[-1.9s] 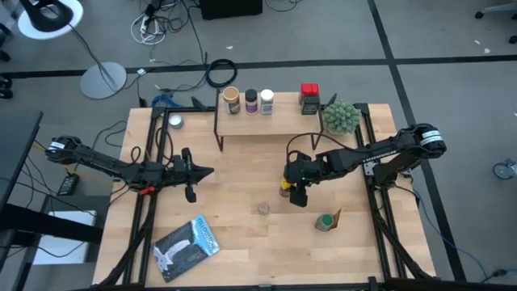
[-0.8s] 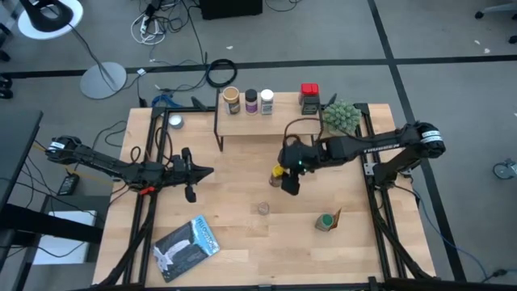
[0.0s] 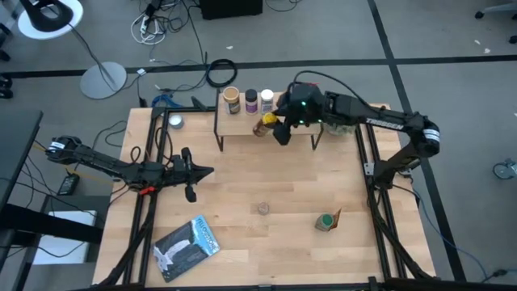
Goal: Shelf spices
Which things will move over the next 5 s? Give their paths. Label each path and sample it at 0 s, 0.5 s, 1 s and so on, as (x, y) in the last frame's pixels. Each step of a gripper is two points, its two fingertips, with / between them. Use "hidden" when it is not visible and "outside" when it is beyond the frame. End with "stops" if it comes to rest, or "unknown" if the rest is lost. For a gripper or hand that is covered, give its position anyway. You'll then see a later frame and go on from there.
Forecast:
yellow-lidded spice jar: (264, 124) (250, 120) stops
robot's right gripper: (266, 125)/(271, 115) (249, 120)/(254, 110) (247, 117)/(252, 107) (247, 117)/(253, 105) (247, 115)/(253, 102) (272, 117)/(278, 103) (305, 157)/(314, 144) (319, 198)/(327, 187) (324, 218)/(329, 208) (323, 219)/(327, 210) (322, 213)/(328, 203)

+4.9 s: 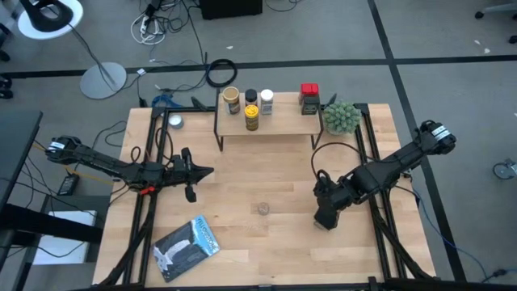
green-lidded spice jar: (324, 222) hidden hidden hidden hidden hidden (294, 131) (277, 116) (278, 116) stops
robot's right gripper: (322, 214)/(328, 205) (321, 216)/(328, 202) (323, 226)/(330, 212) (325, 224)/(330, 214) (323, 221)/(327, 211) (317, 181)/(321, 171) (298, 137)/(302, 127) (280, 121)/(284, 112) (281, 119)/(285, 110) (279, 119)/(283, 108) (288, 111)/(292, 102)

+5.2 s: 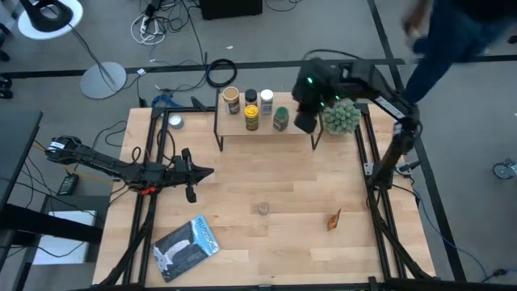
robot's right gripper: (297, 111)/(299, 107) (299, 139)/(299, 138) (286, 127)/(286, 127) (285, 114)/(285, 114) (280, 114)/(280, 114) (280, 113)/(280, 113) (285, 109)/(285, 109) (301, 131)/(301, 131) (312, 159)/(312, 159) (330, 165)/(330, 165) (339, 188)/(339, 188)

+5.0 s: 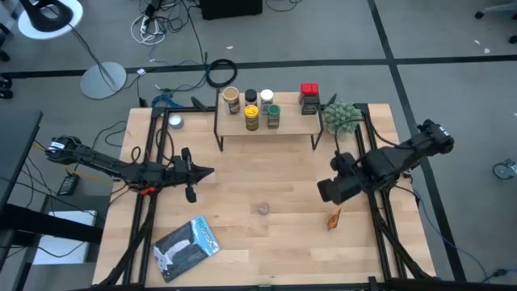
orange spice pouch: (334, 220) (334, 220) hidden hidden hidden hidden hidden (322, 127) (302, 113) (295, 110) (290, 107)
robot's left gripper: (214, 170)/(214, 170) (214, 174)/(214, 174) (214, 184)/(214, 184) (214, 184)/(214, 184) (214, 184)/(214, 184) (214, 184)/(214, 184) (215, 183)/(215, 183) (215, 175)/(215, 175) (215, 168)/(215, 168) stops
robot's right gripper: (339, 188)/(339, 188) (344, 211)/(347, 210) (337, 222)/(347, 223) (336, 222)/(346, 223) (334, 221)/(340, 221) (339, 220)/(339, 220) (339, 182)/(339, 181) (330, 129)/(330, 129) (308, 109)/(308, 109) (299, 108)/(299, 108) (295, 104)/(296, 102)

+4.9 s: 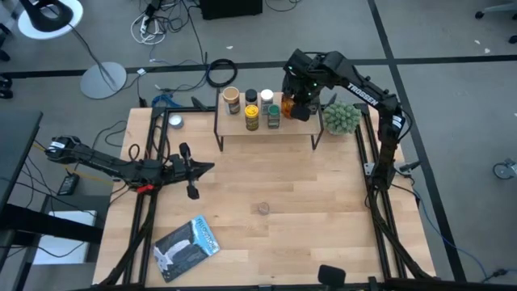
robot's right gripper: (295, 103)/(296, 102) (294, 103)/(295, 99) (300, 98)/(302, 93) (315, 122)/(315, 122) (292, 127)/(292, 127) (289, 120)/(289, 120) (292, 114)/(292, 114) (290, 115)/(290, 115) (290, 112)/(290, 112) (290, 113)/(290, 113) (303, 124)/(303, 124)

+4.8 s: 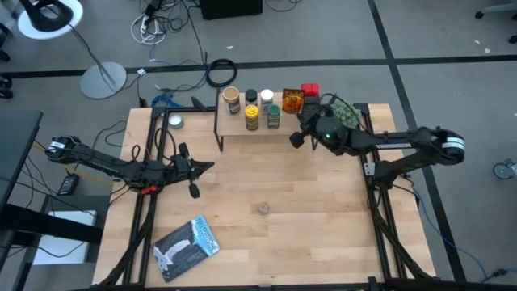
small clear spice jar: (263, 209) (263, 209) (263, 209) (263, 209) (263, 209) (263, 209) (263, 209) (264, 208) (267, 201) (279, 169) (290, 140)
robot's left gripper: (214, 163)/(214, 163) (214, 163)/(214, 163) (214, 163)/(214, 164) (215, 166)/(215, 166) (215, 169)/(215, 169) (216, 172)/(216, 172) stops
robot's right gripper: (296, 114)/(296, 114) (298, 151)/(298, 151) (285, 179)/(288, 172) (278, 204)/(281, 190) (275, 210)/(279, 196) (274, 214)/(278, 199) (263, 215)/(267, 199) (256, 214)/(259, 202) (260, 211)/(262, 202) (278, 177)/(282, 167) (285, 144)/(291, 136)

